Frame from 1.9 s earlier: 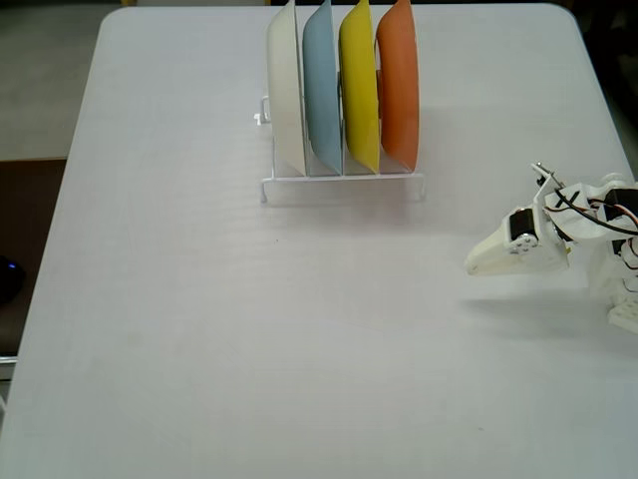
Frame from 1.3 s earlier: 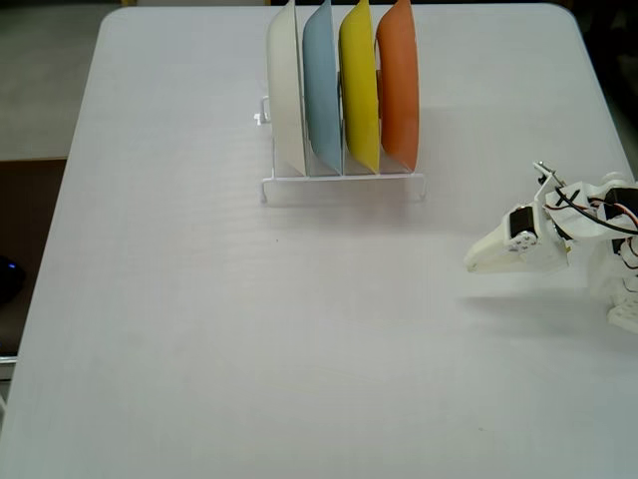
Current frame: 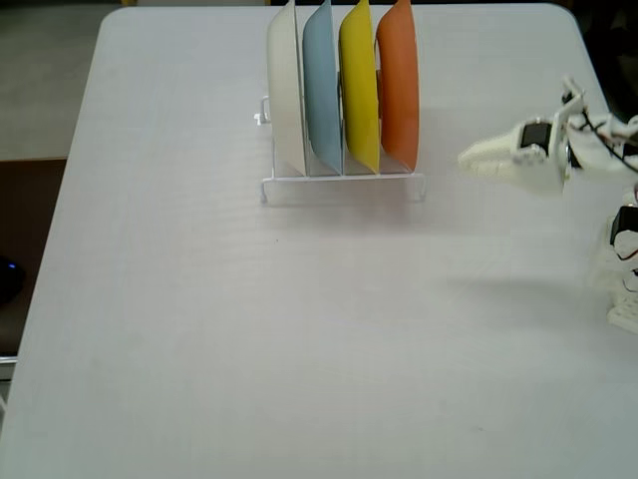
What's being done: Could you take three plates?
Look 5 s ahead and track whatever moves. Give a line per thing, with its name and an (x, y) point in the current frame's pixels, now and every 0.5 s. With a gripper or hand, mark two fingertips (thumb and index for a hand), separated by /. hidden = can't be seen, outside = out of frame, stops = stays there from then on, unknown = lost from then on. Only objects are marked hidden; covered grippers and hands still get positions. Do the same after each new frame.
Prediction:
orange plate: (399, 86) (399, 86) (399, 86) (401, 84) (404, 82) (431, 47) (454, 86) (440, 127) (372, 141) (305, 156) (301, 162)
human hand on the left: outside outside outside outside outside outside outside outside outside (20, 185)/(20, 226) (179, 98)/(204, 134)
gripper: (459, 156)/(459, 156) (459, 57)/(459, 56) (432, 58)/(413, 38) (409, 57)/(391, 44) (413, 30)/(412, 30) outside outside (479, 24)/(479, 23) (422, 32)/(423, 31) (388, 41)/(388, 40) (380, 49)/(380, 48)

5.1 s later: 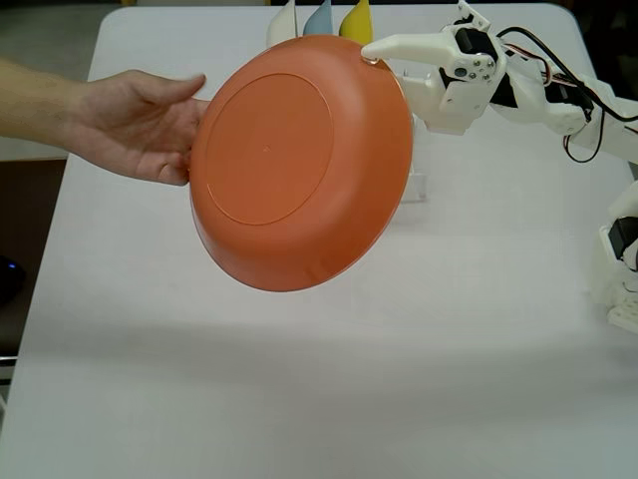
orange plate: (301, 164) (300, 161) (57, 369) hidden hidden hidden hidden hidden hidden hidden hidden
yellow plate: (360, 86) (360, 86) (360, 86) (360, 86) (360, 86) (360, 86) (369, 82) (369, 95) (362, 121) (355, 147) (343, 153)
human hand on the left: (204, 79)/(231, 116) (214, 94)/(233, 120) outside outside outside outside outside outside outside outside outside
gripper: (379, 50)/(380, 49) (371, 55)/(381, 35) (384, 47)/(397, 3) (404, 32)/(404, 29) (388, 47)/(368, 28) (365, 48)/(351, 37) (373, 25)/(373, 25) outside (486, 8)/(486, 7) (446, 43)/(447, 42) (404, 56)/(405, 55)

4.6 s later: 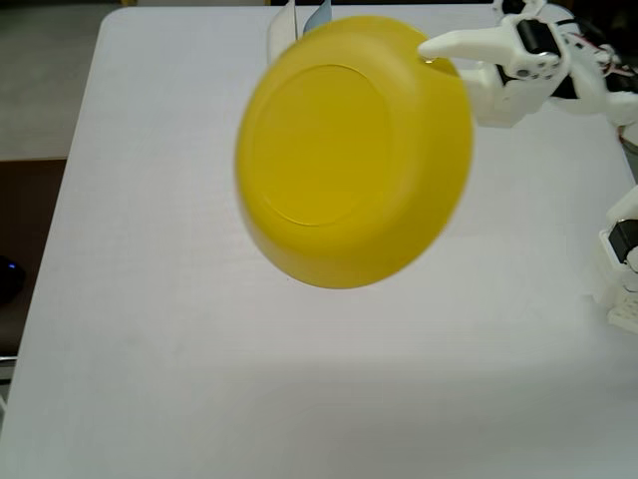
yellow plate: (354, 152) (340, 153) (326, 155) (312, 157) (280, 183) (235, 224) hidden hidden hidden hidden hidden
blue plate: (323, 87) (323, 87) (323, 87) (323, 87) (323, 87) (323, 87) (323, 87) (323, 87) (323, 87) (325, 86) (341, 83)
human hand on the left: outside outside outside (213, 98)/(235, 122) (195, 113)/(214, 123) (169, 138)/(184, 126) outside outside outside outside outside
gripper: (434, 43)/(435, 42) (403, 56)/(404, 55) (402, 53)/(403, 52) (401, 55)/(402, 54) (387, 58)/(423, 19) (394, 49)/outside (396, 31)/(396, 29) (367, 34)/(366, 33) (347, 48)/(328, 32) (332, 45)/(322, 36) (351, 23)/(351, 22)

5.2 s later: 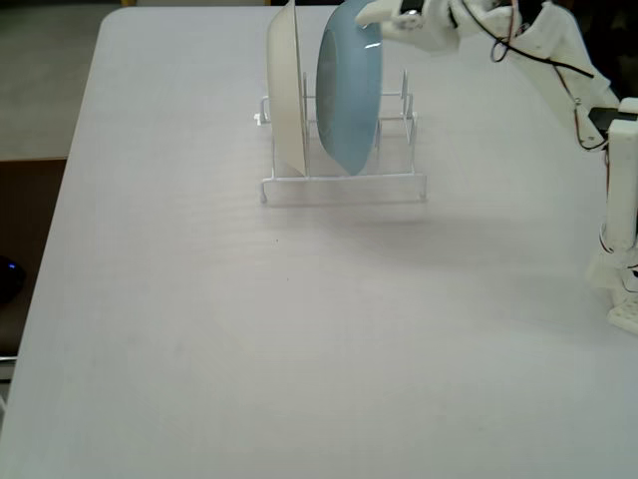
blue plate: (350, 82) (411, 36) (409, 92) (341, 167) (330, 152) (326, 148) (324, 153) hidden hidden hidden hidden
gripper: (369, 16)/(369, 16) outside (461, 4)/(461, 3) (420, 67)/(421, 66) (423, 51)/(424, 51) (419, 56)/(420, 55) (413, 57)/(427, 47) (440, 33)/outside (480, 62)/(484, 56) (448, 171)/(448, 170) (457, 212)/(457, 212)

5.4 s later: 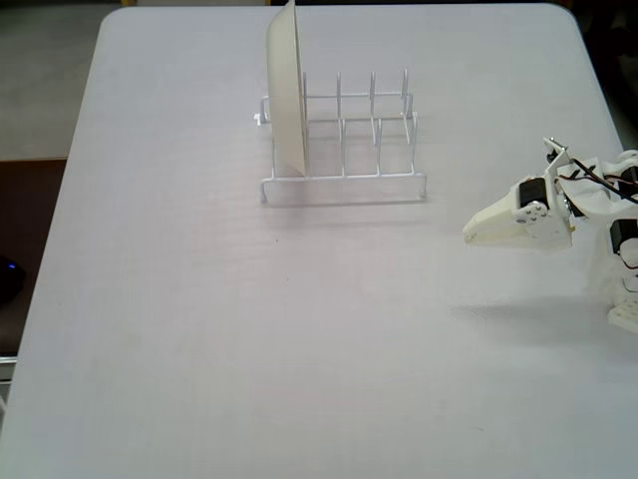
gripper: (464, 226)/(464, 226) (461, 248)/(461, 248) (463, 253)/(463, 253) stops

